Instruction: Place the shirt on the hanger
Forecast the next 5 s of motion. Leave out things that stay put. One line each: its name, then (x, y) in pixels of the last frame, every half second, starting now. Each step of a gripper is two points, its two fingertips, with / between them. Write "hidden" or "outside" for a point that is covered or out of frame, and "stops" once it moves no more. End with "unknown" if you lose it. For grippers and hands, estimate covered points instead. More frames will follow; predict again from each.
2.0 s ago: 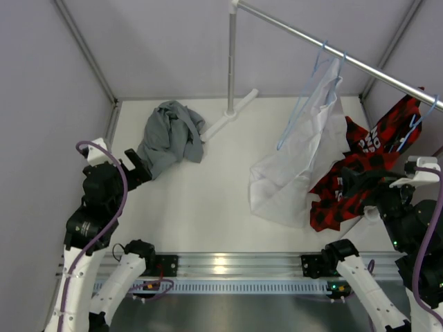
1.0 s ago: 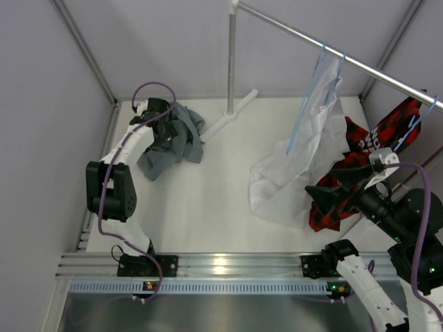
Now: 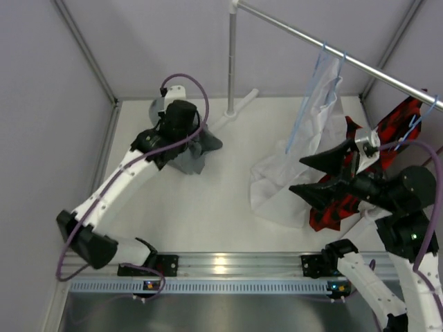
grey shirt: (181, 138) (178, 173) (185, 196) (201, 207) (203, 205) (203, 205) (201, 202) (198, 199) (197, 207) stops
robot's left gripper: (176, 126)/(176, 126) (156, 145)/(156, 145) (168, 150)/(168, 150) (220, 166)/(228, 169) (163, 168)/(188, 160) (174, 203)/(188, 192) (188, 195)/(188, 195) (170, 140)/(171, 140) (210, 177)/(210, 177) (203, 172)/(203, 172) (206, 169)/(206, 169)
robot's right gripper: (289, 183)/(299, 158) (212, 186)/(223, 158) (193, 209)/(210, 186) (240, 175)/(267, 162) (241, 191)/(264, 173) (230, 203)/(250, 182) (228, 206)/(247, 184) (217, 169)/(236, 148) (214, 157)/(229, 136) (221, 166)/(237, 151) (218, 154)/(231, 150)

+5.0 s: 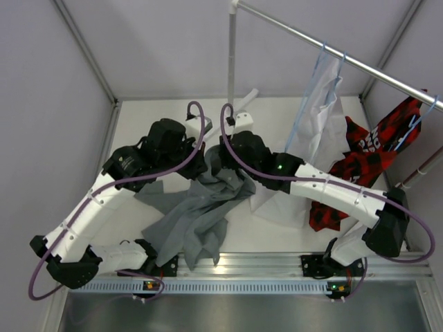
grey shirt: (197, 205) (194, 182) (192, 149) (215, 188) (218, 194) (219, 194) (219, 194) (219, 192) (219, 191) (219, 195) (219, 196)
robot's left gripper: (206, 168)/(206, 168) (169, 115)/(170, 115) (137, 79)/(137, 79) (195, 140)/(195, 140) (199, 153)/(212, 151) (192, 161)/(213, 162) (193, 181)/(207, 181) (200, 177)/(201, 177) (199, 175)/(199, 176) (193, 181)/(193, 181) (190, 179)/(190, 179)
robot's right gripper: (220, 153)/(230, 150) (211, 114)/(211, 114) (209, 100)/(210, 99) (233, 152)/(233, 152) (240, 161)/(241, 161) (242, 154)/(243, 154) (240, 156)/(240, 156) (238, 157)/(239, 157) (234, 152)/(238, 151) (223, 139)/(241, 131) (271, 100)/(286, 97)

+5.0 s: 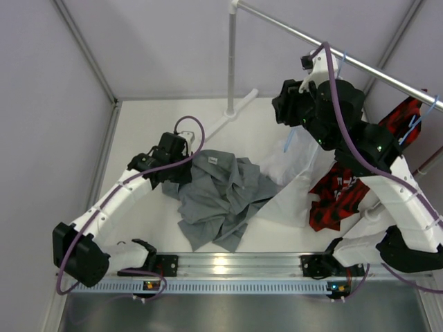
light blue hanger: (308, 99) (308, 99) (308, 99) (307, 97) (303, 88) (295, 76) (283, 76) (250, 133) (247, 176) (245, 175) (246, 167)
robot's left gripper: (190, 179)/(190, 179) (191, 181)/(191, 181) (191, 181)/(192, 181) (192, 181)/(192, 181) (192, 181)/(192, 181) (192, 180)/(192, 180) (191, 180)/(191, 180) (188, 172)/(189, 172) (197, 167)/(197, 167) (195, 166)/(195, 166) (192, 162)/(192, 162)
robot's right gripper: (274, 100)/(288, 97) (290, 109)/(300, 108) (291, 117)/(298, 117) (296, 117)/(297, 117) (300, 110)/(300, 110) (294, 96)/(295, 96) (289, 94)/(290, 94) (275, 156)/(275, 156) (275, 192)/(275, 192) (269, 186)/(270, 186) (276, 180)/(277, 179)

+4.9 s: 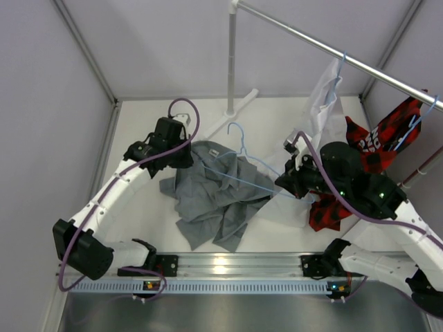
grey shirt: (216, 192) (216, 192) (215, 190) (214, 188) (213, 187) (212, 187) (199, 165) (206, 185) (204, 186) (203, 183) (201, 179)
light blue hanger: (249, 168) (237, 165) (226, 159) (228, 152) (218, 155) (215, 154) (223, 127) (223, 151) (222, 155) (224, 154) (225, 151)
robot's left gripper: (191, 162)/(191, 162) (198, 163)/(198, 163) (193, 164)/(193, 164) (184, 155)/(184, 155) (196, 160)/(196, 160) (202, 163)/(202, 163) (192, 113)/(192, 113) (225, 153)/(225, 153) (209, 160)/(209, 160) (204, 147)/(223, 161) (181, 108)/(206, 135)
robot's right gripper: (276, 181)/(276, 180) (260, 176)/(260, 176) (249, 166)/(250, 166) (252, 163)/(253, 162) (241, 163)/(241, 162) (236, 162)/(236, 162) (245, 149)/(245, 148) (245, 168)/(245, 167) (241, 170)/(241, 170) stops

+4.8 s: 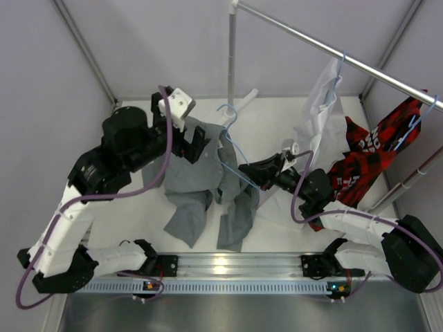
grey shirt: (201, 178) (201, 180) (201, 183) (202, 185) (203, 186) (203, 187) (203, 190) (195, 193) (188, 192) stops
light blue hanger: (224, 149) (227, 155) (227, 160) (223, 162) (221, 163) (219, 164) (214, 166) (195, 154) (181, 143) (183, 143) (175, 144)
robot's left gripper: (184, 116)/(210, 137) (196, 94)/(211, 126) (207, 113)/(206, 144) (214, 127)/(212, 149) (220, 140)/(218, 158) (219, 144)/(218, 157) (215, 158)/(215, 159) (196, 152)/(196, 152) (177, 141)/(177, 142) (180, 141)/(180, 141) (171, 140)/(172, 140)
robot's right gripper: (239, 166)/(239, 165) (246, 170)/(246, 169) (250, 174)/(250, 174) (246, 181)/(246, 180) (246, 178)/(247, 178) (247, 178)/(247, 177) (246, 173)/(246, 173) (243, 167)/(255, 146) (230, 174)/(235, 166) (215, 179)/(218, 176) (209, 175)/(210, 175)

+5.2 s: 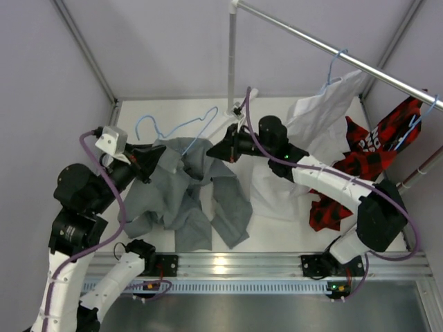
grey shirt: (183, 193) (190, 187) (194, 180) (198, 177) (198, 170) (194, 149) (199, 156) (204, 167) (208, 171) (209, 170) (210, 165)
light blue hanger: (169, 145) (174, 150) (177, 147) (186, 142) (186, 134) (192, 108) (200, 117) (217, 130) (222, 140) (225, 141) (232, 132)
robot's left gripper: (163, 144)/(164, 144) (163, 150)/(164, 151) (169, 148)/(170, 148) (177, 145)/(177, 146) (174, 136)/(175, 137) (183, 92)/(184, 93) (186, 106)/(186, 107) (211, 124)/(211, 125) (216, 133)/(216, 134) (214, 129)/(217, 136) (142, 126)/(170, 129)
robot's right gripper: (207, 152)/(207, 152) (217, 112)/(217, 111) (224, 106)/(224, 106) (229, 101)/(229, 101) (233, 106)/(233, 106) (202, 138)/(203, 137) (231, 133)/(237, 128) (241, 119)/(243, 109) (218, 125)/(218, 113) (208, 121)/(208, 121) (219, 109)/(219, 108)

